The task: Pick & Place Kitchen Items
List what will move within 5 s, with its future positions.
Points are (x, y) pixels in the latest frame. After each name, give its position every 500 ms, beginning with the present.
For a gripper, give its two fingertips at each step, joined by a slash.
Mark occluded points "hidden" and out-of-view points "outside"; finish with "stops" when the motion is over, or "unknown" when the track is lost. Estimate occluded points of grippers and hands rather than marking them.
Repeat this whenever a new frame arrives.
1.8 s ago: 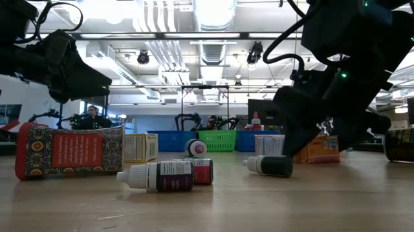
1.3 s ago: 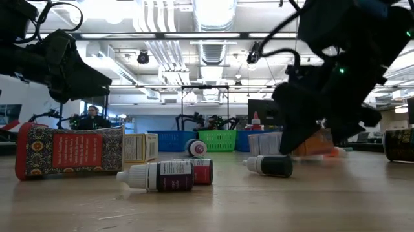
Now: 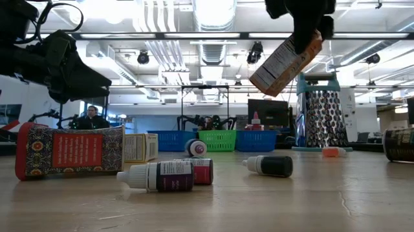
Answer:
orange Mini-Wheats cereal box: (287, 62) (295, 89) (295, 110) (294, 121) (289, 117) (282, 111) (277, 119) (274, 119) (274, 117) (271, 118) (263, 119)
robot's right gripper: (301, 54)/(305, 63) (314, 74)/(305, 82) (315, 93)/(301, 100) (316, 106)/(301, 111) (312, 103)/(294, 107) (302, 94)/(283, 99) (294, 97)/(276, 100) (288, 97)/(270, 100) (281, 90)/(265, 94) (270, 86)/(255, 91) (268, 86)/(254, 91)

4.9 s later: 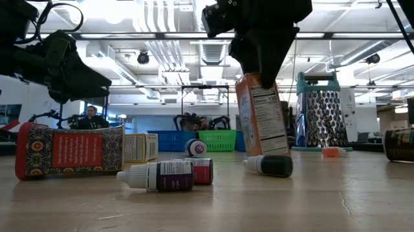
orange Mini-Wheats cereal box: (263, 119) (253, 119) (241, 120) (235, 120) stops
robot's left gripper: (108, 99)/(110, 93) (108, 99)/(110, 93) (108, 99)/(110, 93) (108, 97)/(109, 95) (108, 94)/(114, 85) (115, 87)/(118, 68) (132, 78)/(137, 64) (161, 100)/(171, 87) (171, 87)/(183, 76) (179, 92)/(195, 85) (185, 87)/(202, 79)
robot's right gripper: (269, 86)/(254, 91) (259, 88)/(256, 92) (234, 88)/(244, 94) (231, 89)/(242, 94) (231, 88)/(242, 94) (231, 88)/(243, 94) (231, 88)/(243, 94) (233, 88)/(244, 94) (225, 85)/(237, 92) (225, 76)/(236, 83) (228, 42)/(238, 58)

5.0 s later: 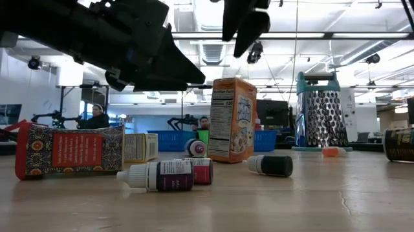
orange Mini-Wheats cereal box: (232, 121) (231, 121) (231, 121) (231, 121) (231, 121) (231, 120) (230, 120) (229, 120) (205, 92) (181, 64) (168, 82)
robot's left gripper: (186, 86)/(203, 79) (199, 71)/(219, 60) (200, 78)/(220, 69) (203, 82)/(226, 71) (208, 97)/(233, 90) (214, 98)/(241, 92) (217, 102)/(240, 97) (221, 89)/(237, 86) (215, 65)/(227, 63) (177, 43)/(187, 43) (167, 65)/(176, 64)
robot's right gripper: (229, 39)/(239, 54) outside/(269, 14) outside/(297, 4) (315, 13)/(318, 24) (323, 19)/(326, 28) (321, 15)/(324, 25) (321, 18)/(324, 27) (322, 21)/(324, 29) (326, 34)/(328, 40) (333, 64)/(334, 65) (330, 75)/(330, 75)

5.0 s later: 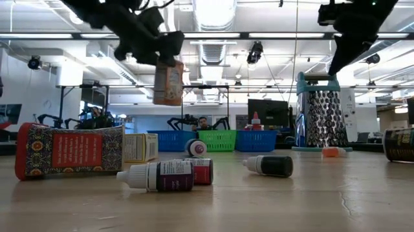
orange Mini-Wheats cereal box: (168, 82) (168, 94) (170, 109) (174, 122) (177, 127) (181, 122) (179, 121) (171, 127) stops
robot's left gripper: (167, 65)/(176, 64) (160, 77)/(169, 76) (165, 96)/(174, 95) (169, 106)/(179, 106) (171, 111)/(180, 110) (176, 106)/(185, 104) (170, 105)/(180, 104) (165, 107)/(175, 107) (165, 108)/(175, 108) (164, 110)/(179, 109) (164, 107)/(180, 105)
robot's right gripper: (330, 75)/(330, 75) (323, 73)/(324, 73) (321, 71)/(322, 71) (321, 71)/(321, 71) (323, 75)/(323, 75) (323, 75)/(323, 75) (326, 82)/(326, 82) stops

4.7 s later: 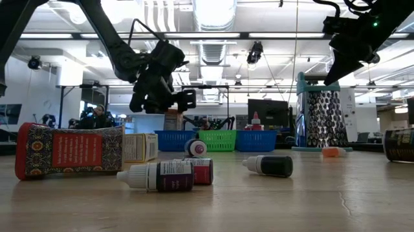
robot's left gripper: (163, 110)/(180, 109) (164, 97)/(181, 96) (166, 80)/(181, 83) (149, 75)/(150, 77) (140, 73)/(140, 72) (130, 79)/(126, 78) (128, 81)/(123, 77) (127, 82)/(121, 77) (133, 97)/(122, 97) (152, 92)/(137, 93) (119, 94)/(103, 97)
robot's right gripper: (326, 85)/(326, 85) (326, 85)/(326, 85) (327, 86)/(327, 86) (328, 87)/(328, 87) (329, 83)/(329, 83) (350, 58)/(350, 58) (365, 37)/(365, 37) stops

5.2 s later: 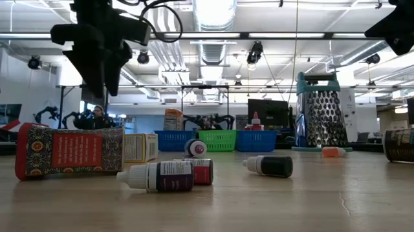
robot's left gripper: (113, 94)/(101, 96) (109, 93)/(95, 95) (109, 92)/(93, 91) (110, 97)/(87, 97) (109, 116)/(83, 118) (105, 127)/(78, 131) (102, 131)/(77, 134) (100, 129)/(78, 128) (103, 134)/(83, 134) (105, 142)/(87, 145) (102, 153)/(83, 159)

